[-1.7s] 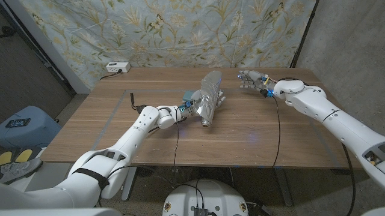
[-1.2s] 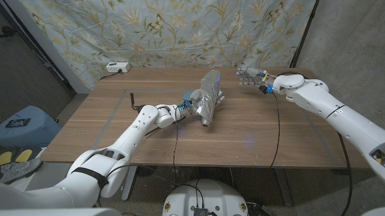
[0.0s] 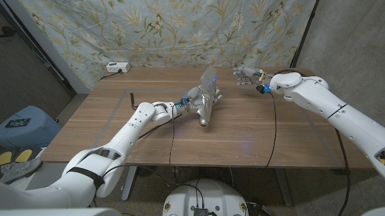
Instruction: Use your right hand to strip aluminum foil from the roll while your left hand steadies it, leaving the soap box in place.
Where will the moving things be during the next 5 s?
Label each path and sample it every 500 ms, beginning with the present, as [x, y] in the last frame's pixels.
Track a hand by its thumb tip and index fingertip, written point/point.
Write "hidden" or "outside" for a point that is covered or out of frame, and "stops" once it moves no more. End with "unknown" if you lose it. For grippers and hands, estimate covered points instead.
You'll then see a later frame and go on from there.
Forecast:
aluminum foil roll: [207, 98] [207, 99] [207, 100] [206, 100] [206, 99] [204, 99] [202, 98] [201, 97] [200, 96] [200, 94] [200, 92]
left robot hand: [205, 88]/[219, 90] [205, 88]/[218, 91] [205, 87]/[217, 91] [204, 87]/[216, 91] [203, 86]/[214, 91] [201, 85]/[212, 91] [200, 85]/[208, 90] [198, 84]/[205, 90] [196, 83]/[204, 88] [196, 81]/[203, 86] [195, 80]/[203, 84]
right robot hand: [234, 69]/[233, 74] [231, 68]/[231, 74] [228, 69]/[229, 74] [226, 68]/[227, 74] [223, 68]/[226, 74] [221, 69]/[225, 75] [218, 72]/[225, 76] [216, 74]/[224, 77] [214, 75]/[222, 78] [211, 77]/[220, 80] [209, 81]/[218, 82]

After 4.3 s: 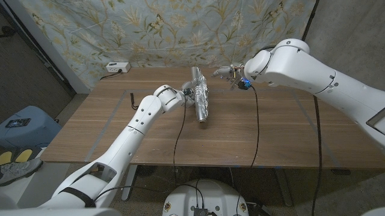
right robot hand: [212, 76]/[220, 79] [209, 80]/[219, 81] [209, 85]/[218, 84] [211, 88]/[219, 84] [212, 85]/[219, 84] [210, 80]/[218, 81] [205, 76]/[215, 77] [200, 74]/[212, 74] [200, 75]/[211, 75] [200, 77]/[211, 75] [201, 78]/[211, 76]

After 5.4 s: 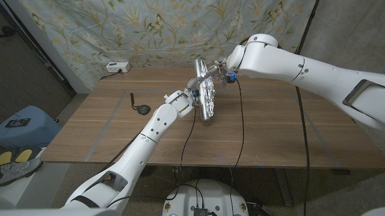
aluminum foil roll: [205, 89] [205, 89] [206, 89] [207, 89] [209, 89] [211, 90] [213, 93] [216, 95] [219, 96] [223, 98] [225, 98]
left robot hand: [201, 79]/[209, 84] [201, 79]/[209, 84] [202, 79]/[210, 84] [204, 79]/[211, 84] [205, 79]/[212, 85] [207, 81]/[213, 87] [209, 83]/[216, 89] [212, 84]/[218, 91] [213, 85]/[220, 92] [214, 86]/[223, 94] [215, 85]/[224, 94]
right robot hand: [202, 79]/[211, 76] [203, 78]/[211, 76] [204, 77]/[211, 77] [206, 77]/[213, 77] [208, 76]/[215, 78] [210, 76]/[217, 79] [213, 76]/[219, 80] [215, 77]/[221, 81] [219, 78]/[225, 81] [221, 78]/[228, 82] [223, 77]/[229, 83]

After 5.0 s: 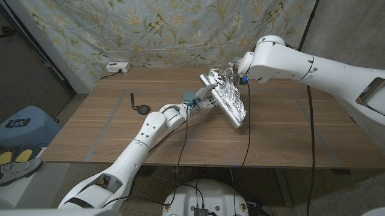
aluminum foil roll: [224, 98] [227, 99] [228, 101] [230, 101] [232, 101] [233, 102] [233, 101] [232, 101] [232, 101] [233, 103] [227, 105]
left robot hand: [215, 85]/[224, 94] [213, 87]/[225, 96] [216, 89]/[228, 98] [217, 90]/[229, 98] [217, 91]/[230, 99] [218, 92]/[231, 100] [219, 92]/[231, 99] [219, 91]/[231, 99] [217, 92]/[231, 100] stops
right robot hand: [223, 77]/[229, 83] [224, 79]/[230, 83] [224, 80]/[232, 86] [226, 80]/[233, 86] [227, 81]/[234, 87] [228, 82]/[235, 88] [229, 82]/[235, 88] [230, 82]/[236, 88] [232, 83]/[238, 88] [236, 80]/[241, 86] [237, 75]/[242, 83]

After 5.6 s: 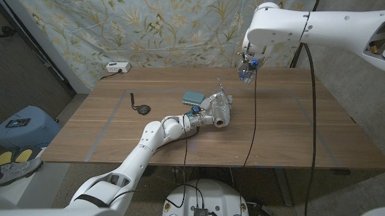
aluminum foil roll: [220, 107] [220, 106] [220, 104] [221, 104] [222, 102] stops
right robot hand: [238, 70]/[242, 80] [237, 68]/[242, 77] [234, 66]/[244, 72] [230, 66]/[241, 70] [224, 67]/[235, 72] [220, 70]/[232, 77] [220, 73]/[231, 80] [220, 76]/[229, 83] [219, 79]/[228, 85] stops

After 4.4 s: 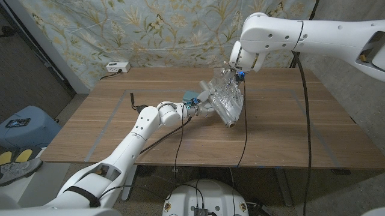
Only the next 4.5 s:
aluminum foil roll: [223, 100] [223, 100] [224, 99] [225, 99] [227, 99] [229, 98] [229, 97] [230, 97] stops
right robot hand: [217, 79]/[226, 86] [217, 80]/[224, 87] [222, 80]/[228, 87] [227, 80]/[231, 86] [233, 80]/[237, 85] [241, 78]/[245, 83] [245, 77]/[249, 81] [248, 75]/[252, 80] [250, 73]/[253, 78] [251, 72]/[254, 76]

